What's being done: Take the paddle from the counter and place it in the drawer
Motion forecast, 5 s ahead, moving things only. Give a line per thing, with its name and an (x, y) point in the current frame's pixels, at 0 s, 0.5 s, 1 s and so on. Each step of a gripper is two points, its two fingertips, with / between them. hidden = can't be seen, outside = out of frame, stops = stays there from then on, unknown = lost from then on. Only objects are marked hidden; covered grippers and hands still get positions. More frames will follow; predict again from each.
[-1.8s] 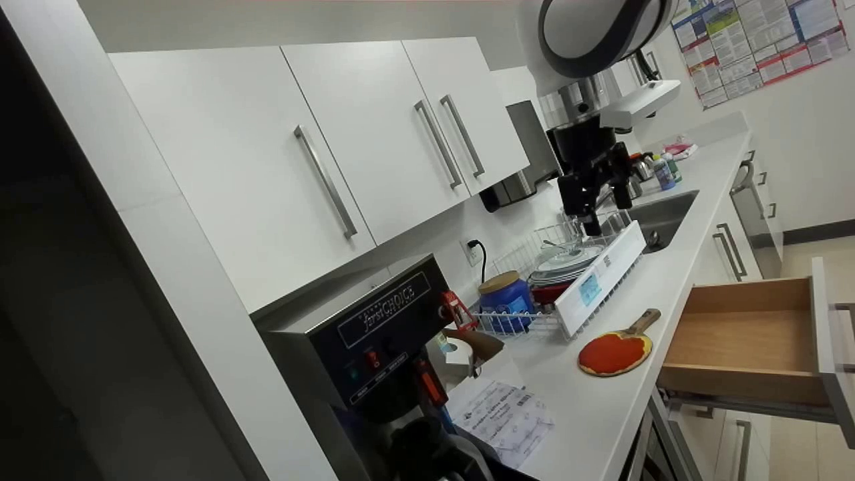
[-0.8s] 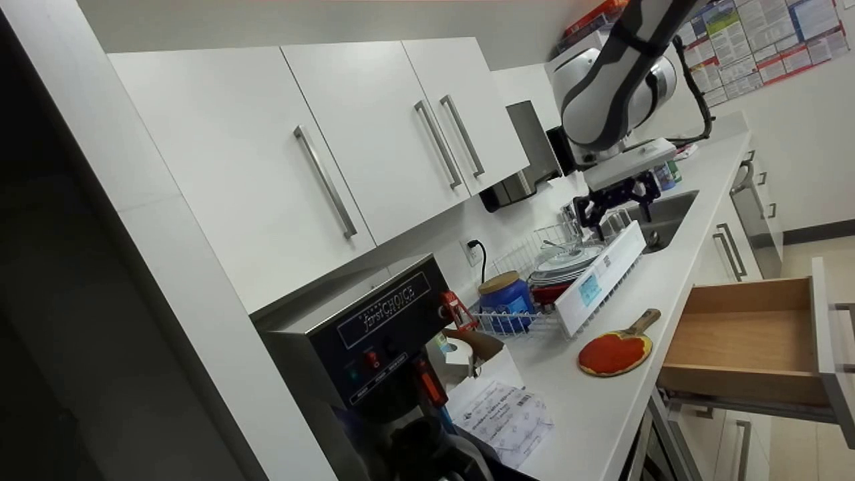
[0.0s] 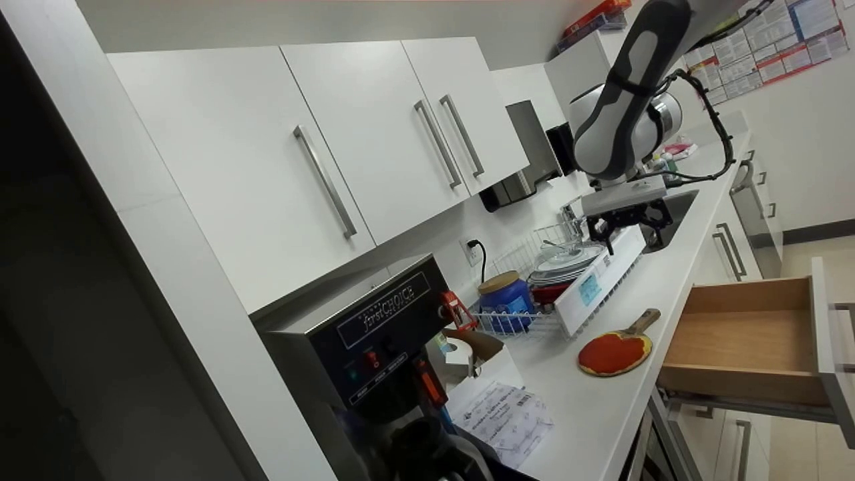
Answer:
red ping pong paddle: (619, 347) (619, 347) (619, 347) (619, 347) (619, 347) (619, 347) (617, 347) (611, 346) (604, 342) (606, 336) (607, 330)
gripper: (657, 244)/(613, 253) (650, 265)/(610, 265) (653, 284)/(621, 277) (654, 305)/(624, 297) (652, 309)/(618, 303) (653, 314)/(619, 308) (645, 323)/(613, 318) (637, 327)/(615, 323) (631, 326)/(620, 324) (634, 314)/(624, 313) (635, 308)/(624, 306)

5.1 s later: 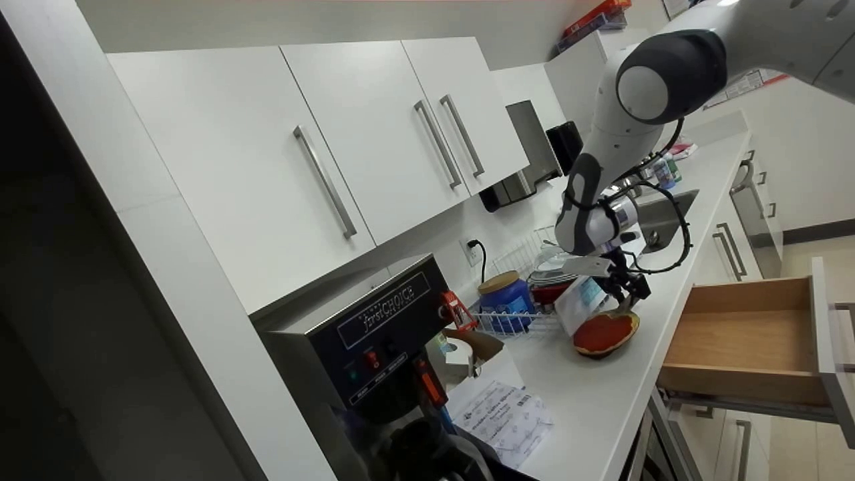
red ping pong paddle: (608, 329) (630, 321) (652, 313) (679, 311) (706, 310) (728, 309) (729, 311) (735, 325) (736, 338) (733, 348) (733, 351)
gripper: (636, 308)/(625, 306) (651, 303)/(639, 302) (673, 297)/(660, 297) (699, 294)/(684, 294) (729, 296)/(713, 297) (744, 293)/(728, 294) (745, 295)/(729, 296) (749, 304)/(733, 305) (750, 321)/(734, 321) (748, 329)/(733, 329) (749, 337)/(734, 336)

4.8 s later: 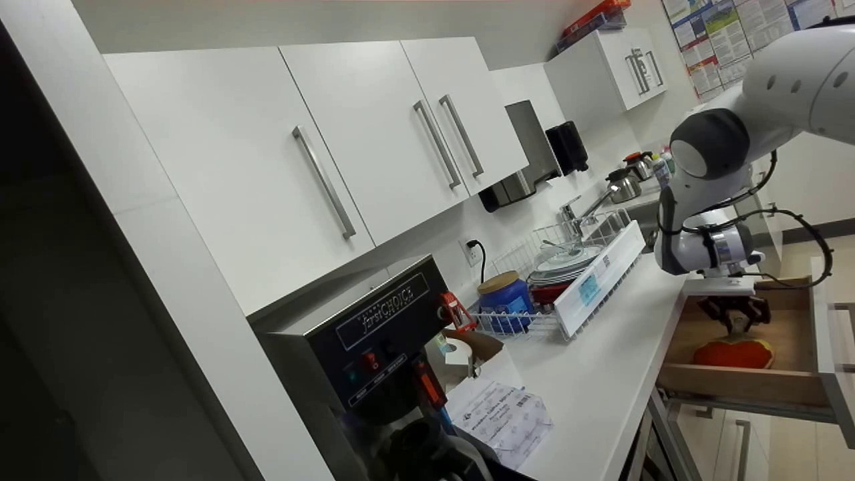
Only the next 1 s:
gripper: (749, 334)/(734, 333) (751, 336)/(728, 335) (755, 308)/(713, 307)

